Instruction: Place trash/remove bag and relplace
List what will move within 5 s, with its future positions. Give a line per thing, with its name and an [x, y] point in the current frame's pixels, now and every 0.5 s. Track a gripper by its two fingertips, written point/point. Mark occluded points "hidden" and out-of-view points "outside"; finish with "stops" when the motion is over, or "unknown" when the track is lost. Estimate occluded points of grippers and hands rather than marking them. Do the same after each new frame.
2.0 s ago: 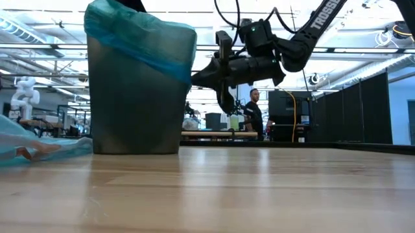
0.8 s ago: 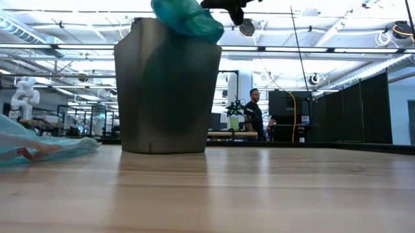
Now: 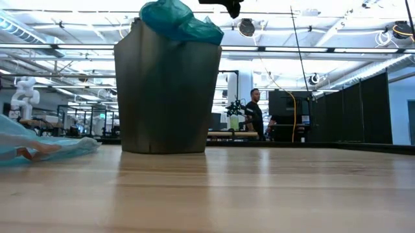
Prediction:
robot's left gripper: outside [169, 0]/[169, 0] [169, 0]/[169, 0] outside outside [163, 10]/[163, 10] [165, 14]/[165, 14] [165, 14]/[165, 14] [166, 6]/[166, 6] outside outside
robot's right gripper: outside/[200, 1] [217, 21]/[219, 32] [208, 22]/[208, 25] [222, 9]/[222, 10] [237, 20]/[229, 24] [213, 19]/[212, 12] [195, 39]/[197, 28] [189, 35]/[190, 33] [190, 3]/[190, 3] [202, 32]/[202, 32] outside/[213, 1]

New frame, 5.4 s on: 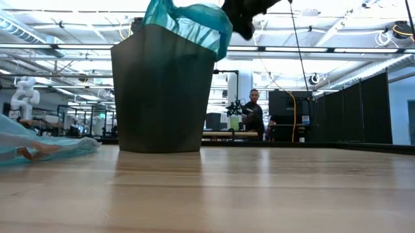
filled teal drawstring trash bag: [172, 67] [172, 64] [172, 62] [174, 56] [174, 57] [174, 57] [175, 59] [179, 61] [182, 63] stops
robot's right gripper: [210, 23]/[214, 32] [200, 43]/[201, 52] [202, 19]/[202, 19] [203, 9]/[203, 9] [201, 15]/[201, 16] outside outside outside outside outside outside

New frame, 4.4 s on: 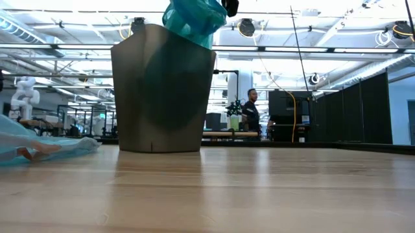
filled teal drawstring trash bag: [183, 63] [183, 64] [183, 63] [184, 59] [184, 58] [185, 57] [185, 56] [185, 55] [181, 50] stops
robot's left gripper: outside outside outside outside [169, 20]/[173, 19] [165, 15]/[169, 12] [178, 28]/[186, 22] [191, 33]/[196, 31] [190, 43]/[191, 43] [187, 48]/[187, 48] [184, 54]/[184, 54]

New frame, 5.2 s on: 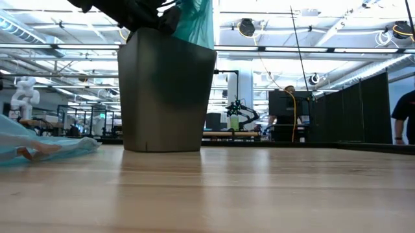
filled teal drawstring trash bag: [182, 49] [182, 50] [176, 47] [172, 47] [174, 54] [175, 62] [175, 68] [171, 72] [169, 74] stops
robot's left gripper: [182, 54]/[182, 54] [173, 24]/[176, 23] [151, 7]/[155, 4] [148, 5]/[151, 2] [152, 11]/[153, 6] [140, 4]/outside outside [162, 12]/[168, 9] outside outside outside

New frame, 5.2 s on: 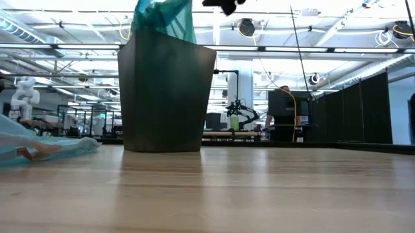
filled teal drawstring trash bag: [166, 74] [164, 75] [162, 76] [161, 77] [161, 77] [160, 78] [160, 78] [160, 78] [157, 78] [154, 77] [159, 68]
robot's right gripper: outside/[204, 4] [179, 1]/[174, 11] [162, 21]/[162, 21] [163, 34]/[163, 34] [163, 50]/[163, 50] [165, 49]/[165, 49] [173, 25]/[172, 34] [169, 34]/[167, 44] [141, 12]/[137, 28] [126, 22]/[126, 36] [135, 27]/[135, 27]

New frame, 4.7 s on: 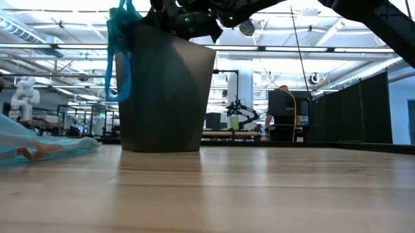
filled teal drawstring trash bag: [152, 78] [163, 62] [188, 20] [247, 12] [285, 41] [302, 88] [315, 120] [319, 126] [315, 122] [314, 114] [315, 113]
robot's right gripper: [125, 31]/[125, 35] [144, 9]/[144, 9] outside outside [267, 7]/[267, 7] [293, 69]/[293, 69] [310, 101]/[310, 101] [317, 123]/[317, 123] [310, 105]/[312, 105] [307, 84]/[320, 85] [311, 91]/[326, 92]

